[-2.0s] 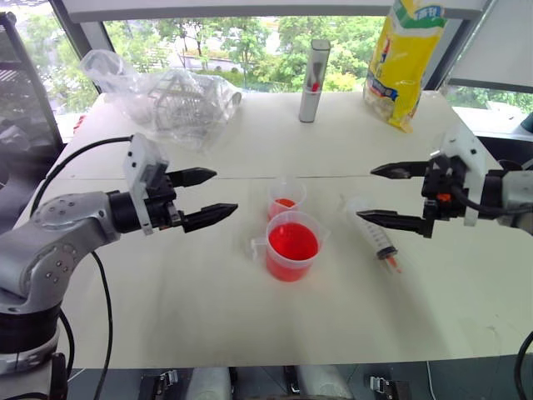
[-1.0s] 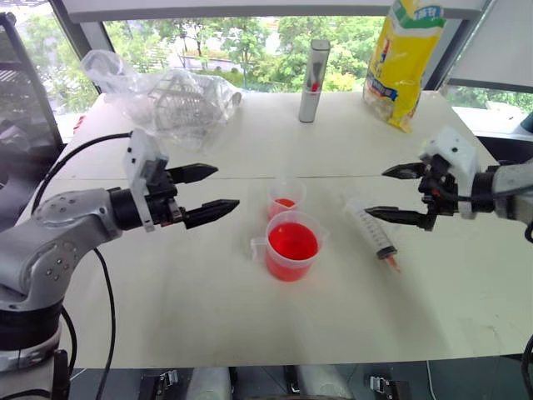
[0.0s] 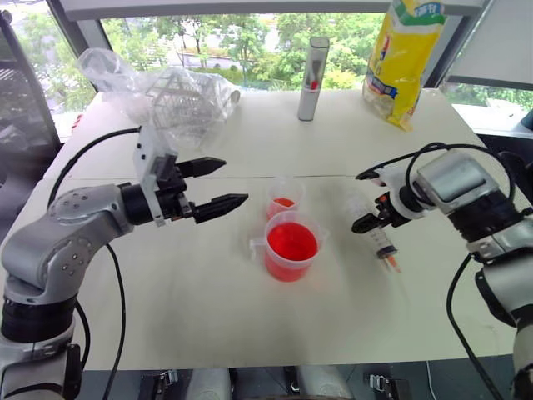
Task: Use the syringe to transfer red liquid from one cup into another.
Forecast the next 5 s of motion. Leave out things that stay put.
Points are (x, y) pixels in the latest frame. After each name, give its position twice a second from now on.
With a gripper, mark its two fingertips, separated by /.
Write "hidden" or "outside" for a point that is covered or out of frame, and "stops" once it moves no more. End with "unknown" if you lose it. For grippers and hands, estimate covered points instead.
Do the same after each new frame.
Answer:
clear plastic syringe: (370, 228) (364, 191) (344, 102) (313, 162) (294, 196) (292, 198) (294, 199) (297, 198) (297, 193) (297, 193) (287, 208)
left gripper: (227, 162)/(249, 196) (232, 143)/(254, 177) (247, 97)/(267, 137) (270, 94)/(281, 141) (290, 119)/(299, 165) (294, 136)/(302, 179) (303, 162)/(306, 173) (304, 157)/(308, 168) (304, 148)/(308, 159) (304, 147)/(308, 157) (291, 109)/(301, 148)
right gripper: (366, 216)/(351, 230) (360, 181)/(347, 196) (343, 94)/(324, 114) (311, 160)/(293, 177) (295, 190)/(278, 208) (294, 194)/(277, 212) (296, 196)/(279, 214) (298, 194)/(281, 212) (298, 193)/(282, 211) (298, 195)/(282, 213) (289, 211)/(276, 229)

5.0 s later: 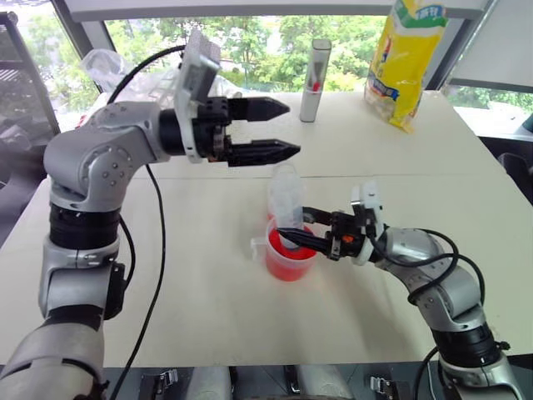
clear plastic syringe: (287, 208) (286, 178) (285, 147) (283, 130) (285, 137) (286, 139) (286, 146) (285, 150) (284, 150) (289, 142) (290, 138)
left gripper: (291, 109)/(301, 148) (274, 98)/(289, 135) (258, 87)/(276, 122) (257, 59)/(279, 92) (288, 77)/(298, 90) (297, 86)/(301, 93) (296, 96)/(300, 102) (293, 106)/(297, 112) (292, 106)/(297, 112) (262, 107)/(278, 128) (222, 113)/(245, 141)
right gripper: (289, 211)/(276, 229) (287, 181)/(273, 198) (286, 151)/(271, 166) (283, 134)/(268, 149) (285, 142)/(271, 156) (286, 143)/(272, 157) (286, 147)/(272, 161) (285, 148)/(271, 161) (284, 148)/(270, 161) (289, 137)/(275, 151) (291, 132)/(276, 147)

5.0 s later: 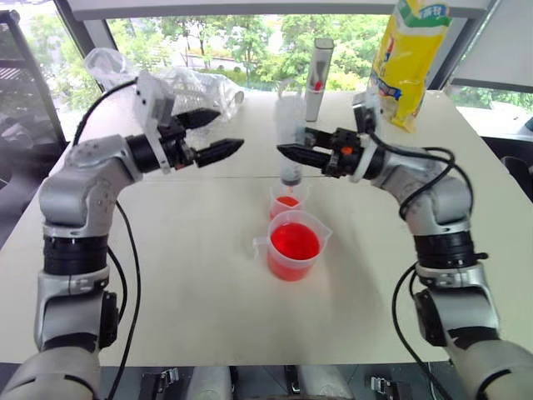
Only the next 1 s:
clear plastic syringe: (290, 138) (355, 173) (357, 217)
left gripper: (222, 113)/(245, 141) (225, 151)/(247, 181) (223, 158)/(246, 188)
right gripper: (291, 132)/(276, 147) (351, 164)/(337, 173) (352, 209)/(338, 217)

